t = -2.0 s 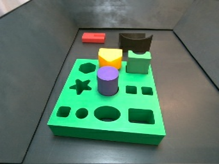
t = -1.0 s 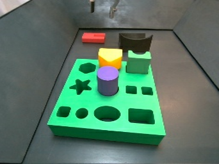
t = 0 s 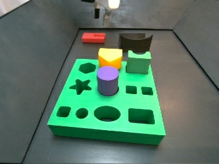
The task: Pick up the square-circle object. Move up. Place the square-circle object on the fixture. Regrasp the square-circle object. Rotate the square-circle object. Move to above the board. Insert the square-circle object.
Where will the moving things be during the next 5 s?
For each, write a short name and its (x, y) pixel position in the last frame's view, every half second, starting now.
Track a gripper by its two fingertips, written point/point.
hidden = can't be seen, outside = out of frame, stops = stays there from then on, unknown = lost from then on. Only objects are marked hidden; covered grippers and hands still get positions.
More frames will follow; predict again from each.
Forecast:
red square-circle peg: (93, 38) (93, 38) (93, 38) (93, 38) (94, 37) (95, 38) (95, 35) (94, 26) (92, 15) (90, 5) (93, 0)
gripper: (106, 26)/(98, 20) (102, 33)/(100, 26) (102, 40)/(102, 32) (100, 44)/(101, 36) (101, 41)/(101, 38) (102, 41)/(102, 37) (101, 39)/(101, 36) (101, 30)/(101, 27) (101, 18)/(101, 15) (100, 2)/outside outside

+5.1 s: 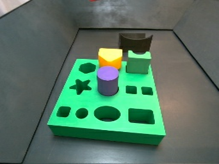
red square-circle peg: (94, 0) (107, 0) (121, 0) (135, 1) (138, 0) (138, 5) (138, 14) (137, 28) (136, 36) stops
gripper: outside outside outside (142, 1)/(132, 2) (143, 2)/(133, 2) (142, 2)/(132, 3) (140, 21)/(130, 21) (139, 37)/(130, 37) (139, 42)/(130, 41) (146, 35)/(127, 35) (149, 20)/(128, 20)

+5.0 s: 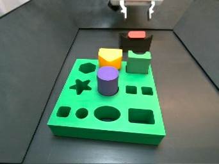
gripper: (149, 20)/(128, 20) (154, 7)/(130, 6) (157, 2)/outside (156, 1)/outside (155, 0)/outside outside outside outside (147, 15)/(125, 14) (145, 30)/(125, 30) (145, 36)/(125, 37)

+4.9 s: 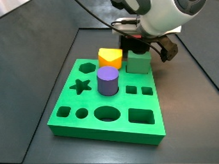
red square-circle peg: (136, 37) (134, 36) (128, 28) (117, 11) hidden hidden (104, 0) (100, 1) (97, 2) stops
gripper: (144, 36)/(125, 37) (140, 37)/(129, 38) (133, 29)/(124, 29) (123, 13)/(113, 13) outside outside outside outside outside outside outside

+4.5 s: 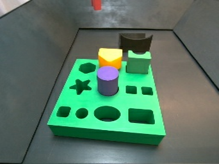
red square-circle peg: (96, 2) (96, 2) (95, 2) (95, 1) (95, 1) (95, 5) (95, 9) (95, 13) (96, 26) (96, 35) (96, 36)
gripper: outside outside outside outside outside outside outside (91, 11)/(101, 11) (92, 26)/(102, 26) (89, 36)/(106, 36) (87, 27)/(108, 27)

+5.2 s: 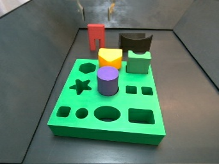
gripper: (86, 20)/(108, 20) (86, 19)/(107, 17) (87, 21)/(106, 16) (90, 22)/(103, 15) (93, 22)/(100, 15) (97, 22)/(96, 15) (101, 22)/(93, 15) (104, 21)/(90, 16) (106, 20)/(87, 17) (108, 19)/(86, 18) (107, 22)/(85, 22)

